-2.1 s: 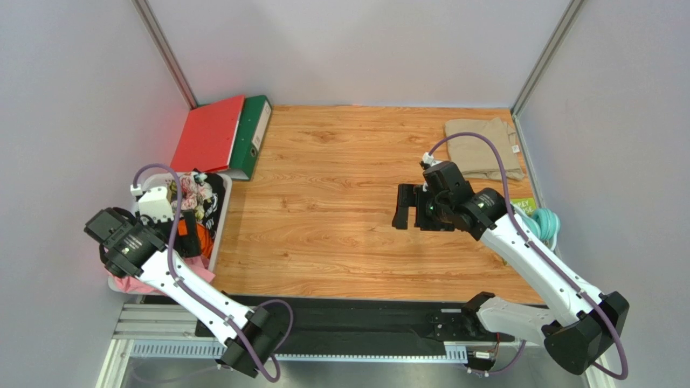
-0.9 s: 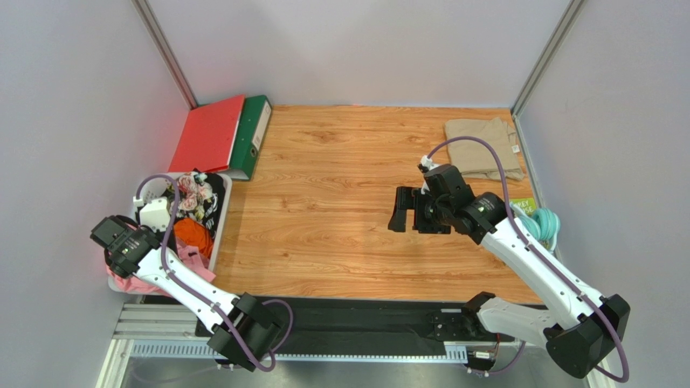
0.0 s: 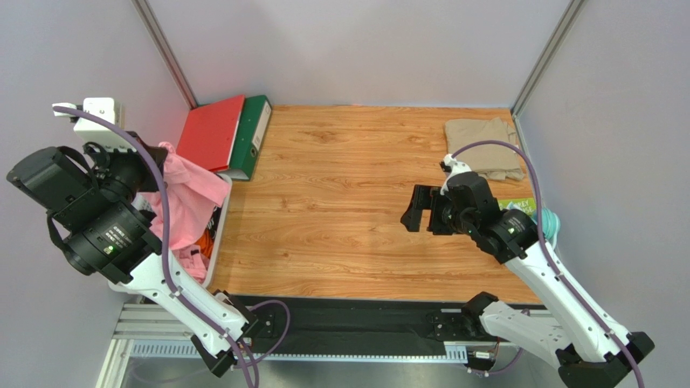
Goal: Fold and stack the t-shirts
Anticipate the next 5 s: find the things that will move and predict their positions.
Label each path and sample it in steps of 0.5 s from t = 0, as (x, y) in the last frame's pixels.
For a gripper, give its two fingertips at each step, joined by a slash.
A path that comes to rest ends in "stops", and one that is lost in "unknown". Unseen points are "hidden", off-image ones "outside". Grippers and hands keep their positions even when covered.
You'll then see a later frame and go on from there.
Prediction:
pink t-shirt: (181, 210) (228, 162) (301, 198) (249, 213) (275, 213) (337, 199) (339, 172) (283, 267) (255, 269) (293, 229) (363, 168)
robot's left gripper: (164, 147)/(164, 147) (191, 78)/(191, 78) (211, 82)/(211, 82) (216, 115)/(216, 115) (236, 114)/(236, 114) (316, 41)/(316, 41) (390, 160)/(390, 160) (211, 126)/(211, 126) (263, 140)/(263, 140) (310, 92)/(310, 92) (361, 60)/(361, 60)
robot's right gripper: (402, 220)/(433, 221) (413, 219)/(444, 221) (416, 223)/(446, 226) (419, 220)/(449, 223) (425, 216)/(456, 220) (436, 215)/(467, 219) (435, 219)/(464, 224) (426, 220)/(455, 225) (427, 219)/(456, 224) (428, 221)/(457, 227) (421, 230)/(449, 235)

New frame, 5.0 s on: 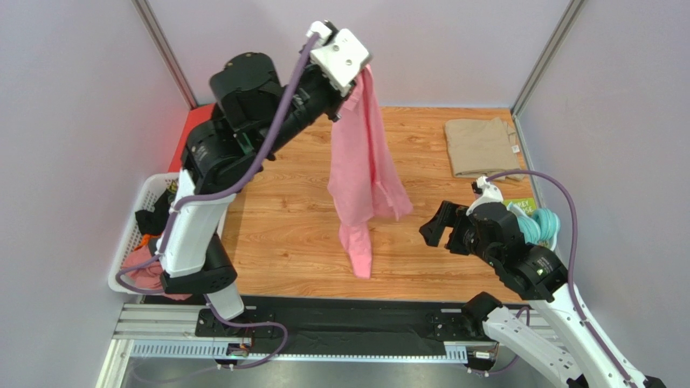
pink t-shirt: (364, 167) (368, 170) (307, 196) (317, 204) (325, 192) (327, 197) stops
robot's left gripper: (361, 60)/(361, 60) (358, 76)/(358, 76) (307, 90)/(307, 90) (323, 99)/(323, 99) (324, 99)/(324, 99) (320, 103)/(320, 103) stops
robot's right gripper: (421, 230)/(449, 235) (418, 231)/(446, 235) (379, 216)/(406, 219) (338, 240)/(362, 234) (342, 226)/(368, 220) (358, 216)/(385, 210) (371, 206)/(397, 202) (369, 221)/(393, 216) (358, 236)/(379, 229) (346, 233)/(364, 225) (354, 228)/(354, 228)

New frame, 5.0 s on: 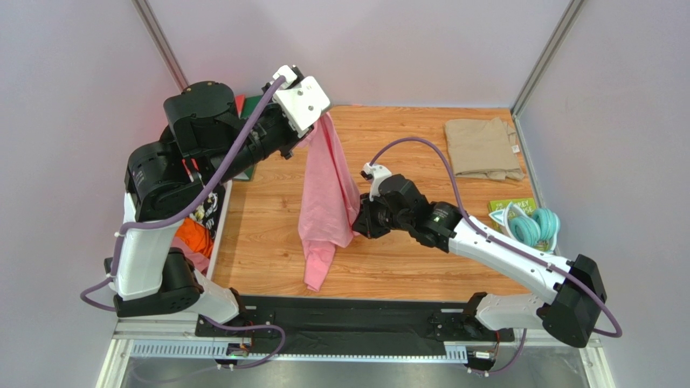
pink t-shirt: (328, 200) (345, 194) (377, 199) (362, 209) (369, 156) (365, 130) (366, 179) (348, 222) (335, 226) stops
robot's left gripper: (321, 105)/(321, 105) (309, 101)/(309, 101) (266, 117)/(266, 117) (280, 154)/(280, 154) (287, 65)/(287, 65) (270, 64)/(270, 64) (271, 180)/(271, 180) (260, 200)/(268, 210) (259, 188)/(280, 213) (278, 174)/(298, 190) (268, 170)/(286, 181)
robot's right gripper: (354, 228)/(354, 228) (407, 189)/(407, 189) (451, 170)/(451, 170) (446, 160)/(446, 160) (441, 87)/(441, 87) (457, 73)/(457, 73) (445, 203)/(448, 204) (429, 226)/(448, 232) (400, 184)/(408, 188) (391, 175)/(397, 176) (396, 181)/(401, 182)

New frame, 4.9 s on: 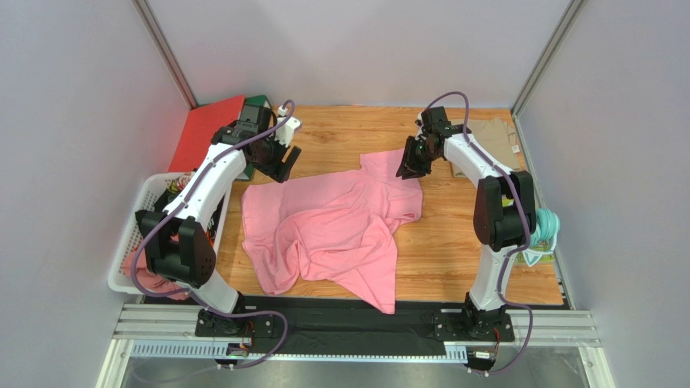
pink t-shirt: (332, 225) (332, 225) (332, 225) (332, 225) (332, 225) (332, 225) (332, 225) (350, 219) stops
robot's left gripper: (269, 166)/(288, 178) (268, 181)/(281, 189) (272, 192)/(287, 202) (283, 184)/(299, 195) (269, 183)/(286, 193) (265, 180)/(283, 184) (262, 189)/(280, 193) (261, 194)/(278, 198) (281, 182)/(297, 187) (280, 186)/(296, 190) (278, 187)/(293, 189)
robot's right gripper: (397, 176)/(402, 177) (395, 183)/(399, 185) (393, 185)/(398, 186) (411, 177)/(414, 178) (398, 182)/(406, 184) (397, 177)/(406, 179) (402, 178)/(410, 180) (425, 174)/(431, 176) (419, 175)/(424, 177) stops

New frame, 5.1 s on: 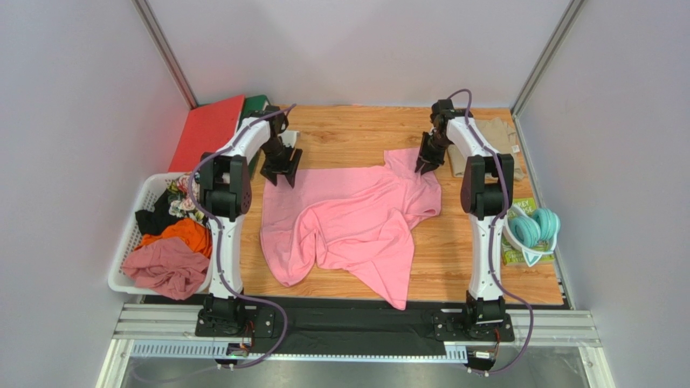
pink t-shirt: (351, 219) (350, 215) (350, 214) (350, 214) (350, 214) (350, 214) (349, 212) (344, 209) stops
robot's left gripper: (278, 185)/(294, 187) (279, 169)/(294, 172) (266, 149)/(282, 153) (274, 197)/(288, 200) (279, 193)/(293, 195) (274, 199)/(286, 202) (279, 179)/(289, 183) (288, 163)/(291, 165) (288, 158)/(292, 159) (281, 167)/(285, 169) (282, 167)/(285, 168)
robot's right gripper: (417, 171)/(421, 173) (413, 160)/(416, 162) (413, 160)/(416, 162) (414, 161)/(416, 162) (414, 162)/(416, 163) (414, 162)/(416, 163) (414, 162)/(416, 164) (419, 151)/(421, 152) (427, 138)/(428, 139) (427, 135)/(436, 140) (443, 181)/(447, 183)

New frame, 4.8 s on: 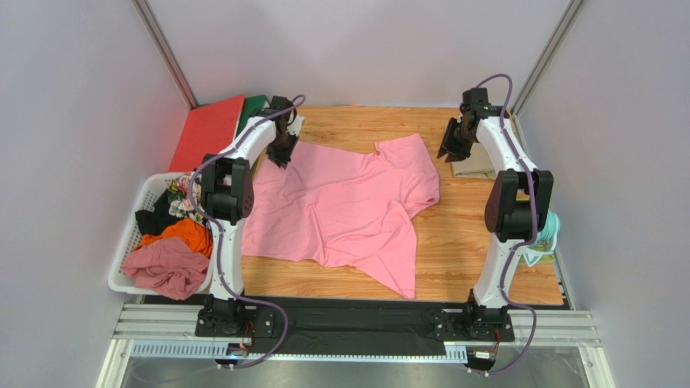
pink t-shirt: (341, 207) (341, 207) (340, 207) (340, 202) (344, 195) (348, 193) stops
robot's left gripper: (282, 166)/(285, 168) (283, 167)/(286, 168) (284, 168)/(288, 169) (284, 171)/(287, 172) (288, 159)/(291, 160) (287, 157)/(291, 158) (277, 141)/(282, 143) (272, 204)/(276, 206) (294, 192)/(297, 194) stops
robot's right gripper: (439, 157)/(446, 160) (438, 187)/(442, 189) (430, 195)/(434, 197) (427, 174)/(429, 175) (433, 160)/(436, 161) (435, 154)/(446, 160) (436, 172)/(451, 178) (429, 250)/(443, 254) (432, 246)/(445, 251) (417, 243)/(427, 246) (425, 262)/(427, 263)

